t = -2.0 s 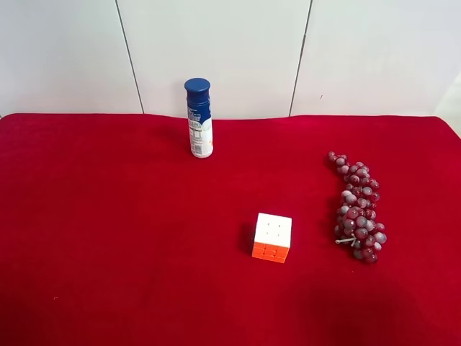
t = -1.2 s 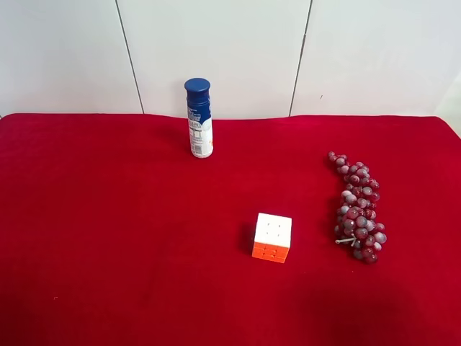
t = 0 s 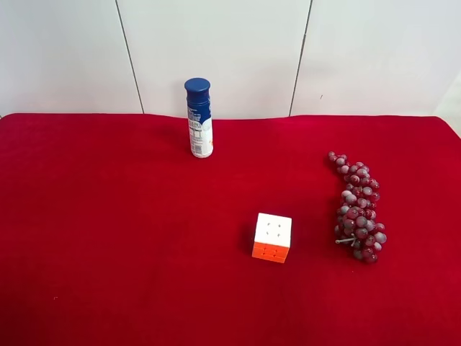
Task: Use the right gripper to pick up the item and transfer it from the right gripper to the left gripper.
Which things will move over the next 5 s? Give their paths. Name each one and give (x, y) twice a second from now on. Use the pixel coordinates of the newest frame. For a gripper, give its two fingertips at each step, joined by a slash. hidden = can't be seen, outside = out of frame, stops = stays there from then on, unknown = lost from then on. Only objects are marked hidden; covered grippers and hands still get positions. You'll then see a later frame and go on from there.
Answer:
bunch of red grapes: (359, 208) (359, 208) (359, 208) (359, 208) (360, 209) (361, 209) (360, 203) (341, 178) (302, 148) (262, 118) (245, 105)
right gripper: outside (391, 167)/(460, 182) (346, 182)/(407, 195) (332, 201)/(388, 211) (333, 208)/(373, 215) (346, 206)/(361, 209) (348, 193)/(361, 196) (333, 157)/(342, 164) (296, 116)/(301, 125) (259, 75)/(259, 85) (243, 57)/(241, 68)

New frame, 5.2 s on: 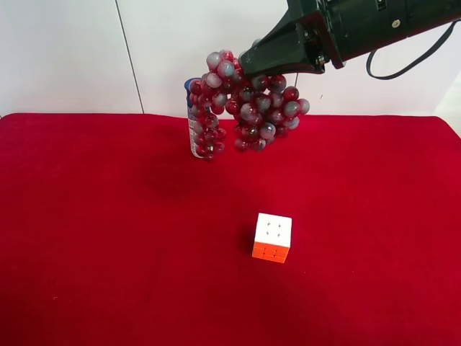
bunch of red grapes: (246, 105) (246, 105) (234, 99) (227, 96) (223, 98) (224, 105) (226, 112) (223, 112) (228, 110) stops
left gripper: outside outside (85, 170)/(83, 161) (184, 131)/(175, 119) (217, 127)/(193, 102) (241, 122)/(208, 93) (264, 116)/(226, 86) (263, 126)/(227, 94) (243, 113)/(230, 97) stops
right gripper: (243, 57)/(242, 68) (243, 57)/(242, 68) (231, 49)/(229, 60) (223, 46)/(221, 57) (218, 49)/(217, 61) (216, 50)/(216, 62) (214, 50)/(214, 63) (212, 48)/(212, 60) (212, 44)/(214, 57) (230, 42)/(233, 58) (247, 39)/(252, 60)

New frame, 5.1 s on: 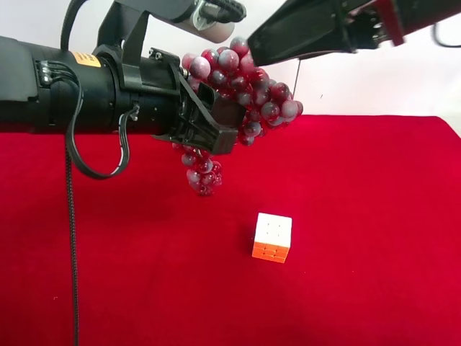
bunch of red grapes: (231, 109) (231, 109) (231, 110) (231, 110) (231, 110) (200, 108) (143, 114) (144, 160) (145, 178) (145, 180) (146, 184)
left gripper: (245, 115)/(232, 100) (245, 115)/(232, 100) (245, 115)/(232, 100) (245, 115)/(232, 100) (245, 116)/(232, 101) (213, 114)/(203, 101) (156, 119)/(151, 107) (161, 167)/(157, 156) (164, 186)/(160, 175) (165, 189)/(161, 178) (171, 188)/(153, 164)

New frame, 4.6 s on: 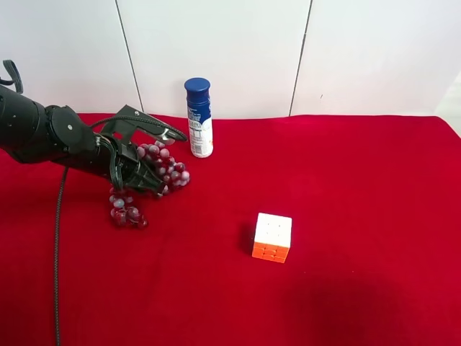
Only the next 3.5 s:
left gripper: (165, 189)/(161, 178) (171, 188)/(152, 162) (171, 178)/(151, 155) (171, 169)/(151, 148) (140, 158)/(117, 135) (71, 190)/(36, 163) outside outside

